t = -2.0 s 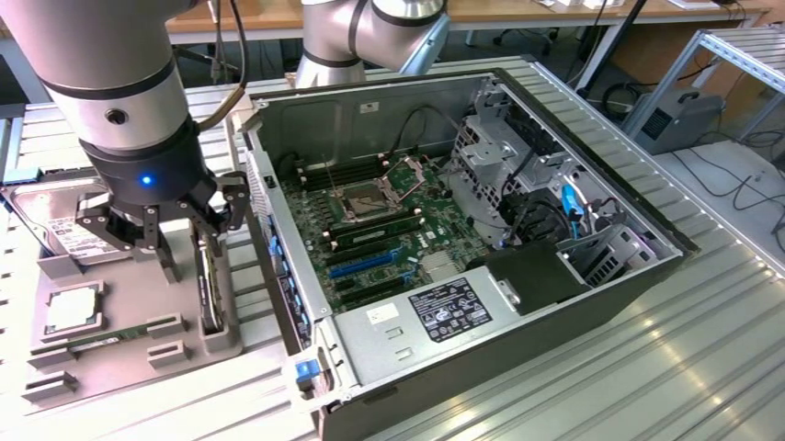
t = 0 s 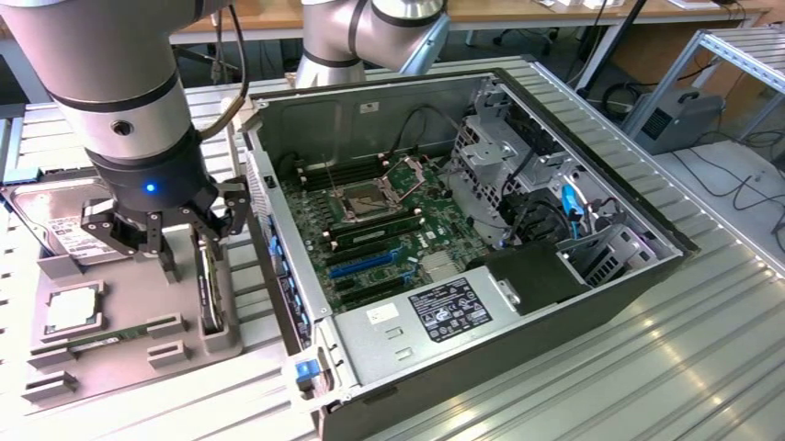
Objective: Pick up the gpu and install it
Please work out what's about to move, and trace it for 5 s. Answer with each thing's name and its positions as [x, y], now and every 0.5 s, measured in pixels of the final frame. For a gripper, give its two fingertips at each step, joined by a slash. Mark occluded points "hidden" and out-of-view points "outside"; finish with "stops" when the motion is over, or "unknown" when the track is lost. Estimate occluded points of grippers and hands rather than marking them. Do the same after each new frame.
gripper: [217, 255]/[173, 264] [217, 257]/[174, 266] [219, 259]/[176, 268] [220, 261]/[177, 270] stops

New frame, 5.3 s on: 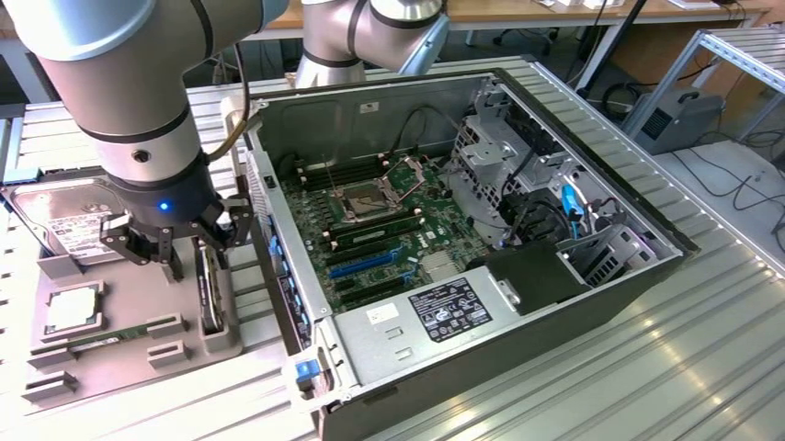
gripper: [222, 263]/[181, 272] [215, 266]/[189, 271] [210, 267]/[194, 271] [210, 267]/[194, 271] [210, 267]/[194, 270] [209, 266]/[194, 269] [209, 264]/[193, 267] [208, 262]/[192, 265] [207, 260]/[192, 263] stops

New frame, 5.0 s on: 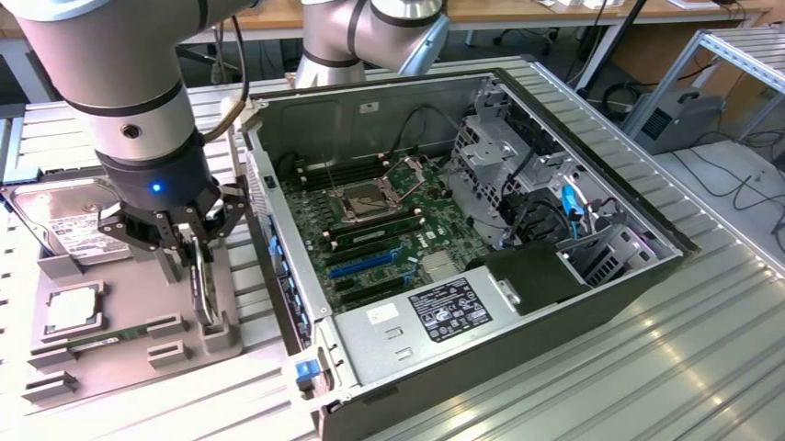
graphics card: [204, 277] [202, 274] [201, 273] [201, 271] [200, 268] [199, 266] [198, 265] [196, 262] [195, 260] stops
gripper: [206, 256]/[190, 259] [205, 254]/[189, 257] [205, 252]/[188, 255] [204, 249]/[187, 252] [203, 246]/[186, 249] [202, 244]/[185, 247] [201, 241]/[184, 245] [200, 239]/[183, 243] [200, 236]/[182, 240] stops

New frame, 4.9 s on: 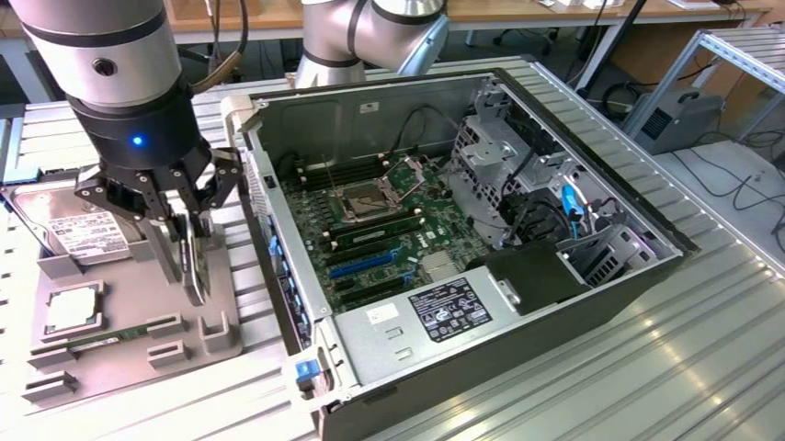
graphics card: [194, 255] [192, 252] [191, 250] [190, 248] [189, 246] [188, 244] [187, 242] [185, 239] [181, 225] [175, 208] [174, 205]
gripper: [198, 231]/[180, 234] [197, 229]/[179, 232] [196, 226]/[179, 230] [195, 224]/[178, 227] [195, 222]/[177, 225] [194, 219]/[176, 222] [193, 216]/[175, 220] [192, 213]/[173, 217] [187, 200]/[168, 203] [181, 180]/[160, 183] [178, 172]/[157, 175]

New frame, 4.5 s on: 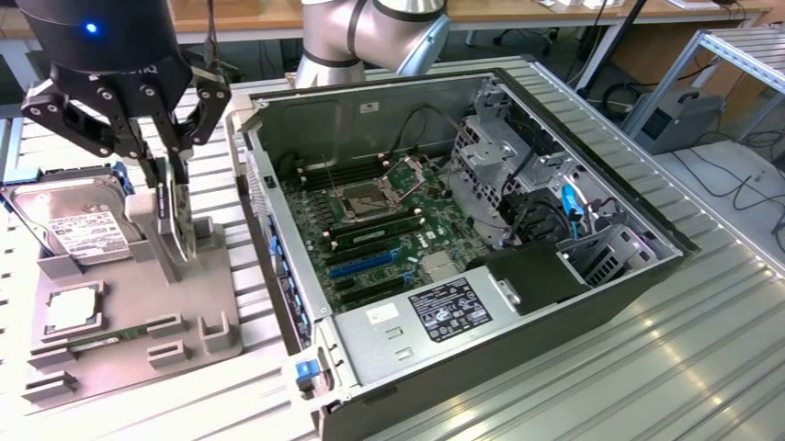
graphics card: [175, 208] [174, 205] [173, 201] [171, 198] [170, 196] [169, 195] [168, 192] [167, 189] [165, 186] stops
gripper: [181, 180]/[160, 183] [178, 172]/[157, 175] [177, 169]/[156, 172] [176, 167]/[155, 170] [176, 164]/[154, 167] [175, 161]/[153, 164] [174, 158]/[152, 161] [173, 156]/[151, 159] [172, 153]/[150, 156] [171, 150]/[149, 152] [170, 147]/[148, 149]

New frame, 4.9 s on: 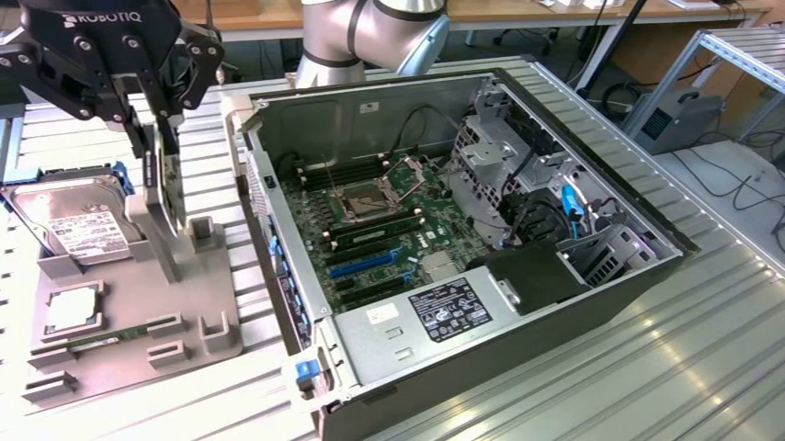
graphics card: [163, 181] [162, 178] [160, 174] [159, 171] [158, 168] [156, 164] [155, 160] [153, 157] [152, 154] [156, 154] [159, 154]
gripper: [170, 147]/[148, 150] [169, 144]/[146, 147] [168, 140]/[145, 143] [167, 137]/[144, 139] [165, 132]/[142, 135] [164, 128]/[140, 131] [163, 125]/[139, 127] stops

